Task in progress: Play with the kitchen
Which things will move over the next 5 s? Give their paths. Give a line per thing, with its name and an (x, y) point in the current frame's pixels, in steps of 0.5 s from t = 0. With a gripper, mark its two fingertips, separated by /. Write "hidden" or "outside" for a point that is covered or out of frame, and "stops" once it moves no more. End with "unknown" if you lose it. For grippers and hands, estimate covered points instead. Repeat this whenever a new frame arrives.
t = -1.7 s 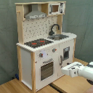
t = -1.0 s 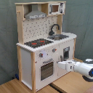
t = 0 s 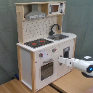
gripper: (59, 58)/(64, 59) (57, 57)/(62, 58) (56, 55)/(60, 57) (56, 53)/(60, 55) (57, 52)/(60, 54) (57, 50)/(60, 53) (55, 49)/(58, 52) (52, 49)/(55, 53) (53, 51)/(53, 51) stops

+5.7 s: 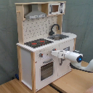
gripper: (53, 51)/(53, 51) (54, 51)/(54, 51) (54, 51)/(54, 51) (54, 51)/(54, 51) (51, 52)/(56, 49) (52, 50)/(57, 49) (52, 51)/(57, 50) (53, 50)/(58, 50) (54, 49)/(59, 50) (55, 48)/(60, 50) (56, 48)/(61, 51)

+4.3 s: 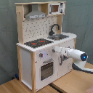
gripper: (55, 48)/(60, 50) (56, 48)/(61, 51) (57, 47)/(62, 51) (58, 45)/(62, 50) (58, 43)/(62, 49) (59, 41)/(62, 48) (60, 39)/(63, 47) (60, 38)/(63, 45) (61, 36)/(63, 44) (62, 34)/(63, 42) (62, 32)/(63, 40)

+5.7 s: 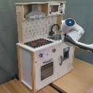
gripper: (62, 30)/(62, 38) (61, 29)/(61, 37) (60, 29)/(60, 35) (59, 28)/(59, 34) (58, 27)/(59, 33) (58, 28)/(59, 33) (57, 31)/(59, 35) (57, 34)/(59, 38) (56, 37)/(57, 40) (53, 36)/(55, 40) (56, 38)/(57, 41)

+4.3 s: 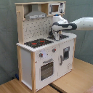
small silver pot: (57, 38) (57, 38) (57, 38) (56, 38) (54, 35) (52, 32) (49, 31) (44, 33) (39, 34) (37, 35) (35, 38)
gripper: (54, 38)/(56, 41) (54, 36)/(55, 40) (56, 39)/(57, 42) (57, 41)/(57, 41) (57, 39)/(57, 39) (56, 35)/(56, 35) (52, 33)/(52, 33) (48, 35)/(48, 35) (44, 37)/(44, 37) (41, 38)/(41, 38) (40, 40)/(40, 40)

